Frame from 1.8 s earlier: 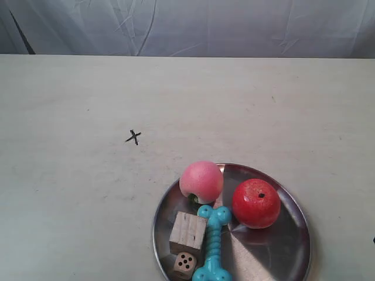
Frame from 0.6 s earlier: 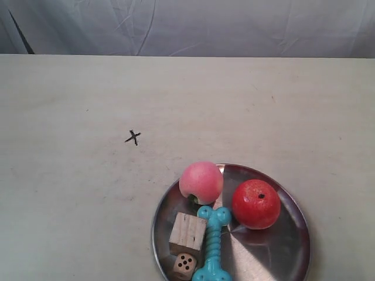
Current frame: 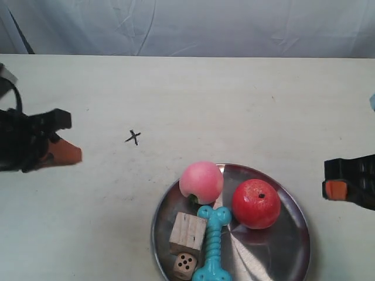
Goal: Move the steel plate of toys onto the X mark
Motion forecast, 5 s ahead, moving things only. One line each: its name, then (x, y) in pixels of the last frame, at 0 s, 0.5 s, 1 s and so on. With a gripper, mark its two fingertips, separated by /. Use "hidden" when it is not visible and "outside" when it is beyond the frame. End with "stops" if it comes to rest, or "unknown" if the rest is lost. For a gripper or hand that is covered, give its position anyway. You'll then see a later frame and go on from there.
round steel plate of toys: (231, 227) (231, 227) (231, 227) (231, 227) (231, 227) (225, 225) (211, 220) (201, 205) (181, 179) (152, 154) (134, 148)
robot's left gripper: (72, 152)/(72, 152) (134, 162)/(134, 162) (155, 196)/(155, 196) (147, 208)/(148, 208) (153, 236)/(166, 233) (162, 238)/(178, 234) (165, 238)/(173, 236) (152, 205)/(159, 203) (132, 186)/(138, 182) (102, 157)/(107, 153) (82, 152)/(90, 148)
robot's right gripper: (335, 198)/(335, 198) (328, 219)/(328, 219) (314, 237)/(342, 240) (309, 245)/(339, 251) (308, 244)/(337, 250) (288, 248)/(315, 256) (282, 255)/(287, 256) (269, 224)/(274, 225) (252, 189)/(256, 190) (217, 166)/(220, 167) (193, 153)/(195, 154)

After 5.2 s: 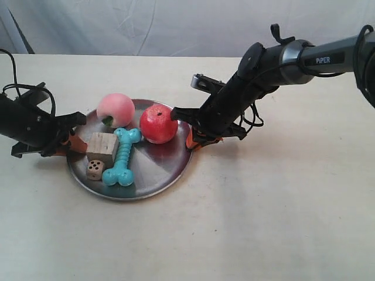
round steel plate of toys: (129, 150) (129, 150) (125, 150) (126, 150) (109, 150) stops
robot's left gripper: (81, 155)/(89, 151) (78, 157)/(85, 154) (70, 158)/(83, 156) (63, 154)/(77, 153) (42, 143)/(57, 141) (50, 125)/(64, 120) (34, 62)/(35, 62) outside (50, 69)/(50, 69) (51, 67)/(52, 67) (57, 74)/(57, 74)
robot's right gripper: (192, 158)/(194, 158) (191, 158)/(193, 158) (189, 158)/(191, 158) (179, 156)/(198, 157) (193, 145)/(212, 145) (198, 133)/(211, 133) (234, 68)/(234, 68) (271, 98)/(271, 98) (346, 110)/(346, 110) outside outside

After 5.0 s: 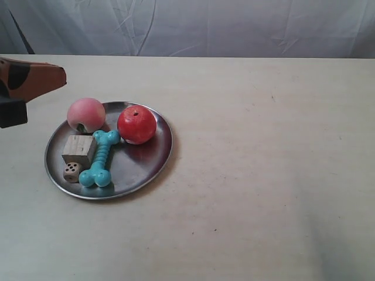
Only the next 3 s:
robot's left gripper: (57, 74)/(57, 74) (55, 64)/(55, 64) (53, 61)/(53, 61) outside outside outside outside

